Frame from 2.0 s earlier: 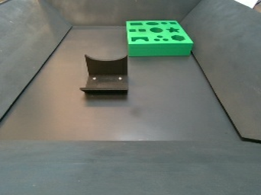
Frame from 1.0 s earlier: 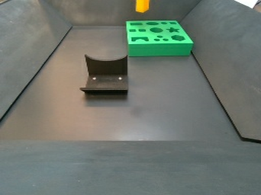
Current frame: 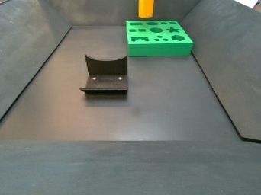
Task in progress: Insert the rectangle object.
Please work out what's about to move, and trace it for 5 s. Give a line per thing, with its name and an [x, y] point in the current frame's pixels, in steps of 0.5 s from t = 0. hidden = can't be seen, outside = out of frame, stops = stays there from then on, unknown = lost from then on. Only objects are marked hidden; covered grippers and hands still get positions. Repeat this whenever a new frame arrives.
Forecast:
yellow rectangular peg: [146, 8] [144, 8] [140, 9] [135, 10] stops

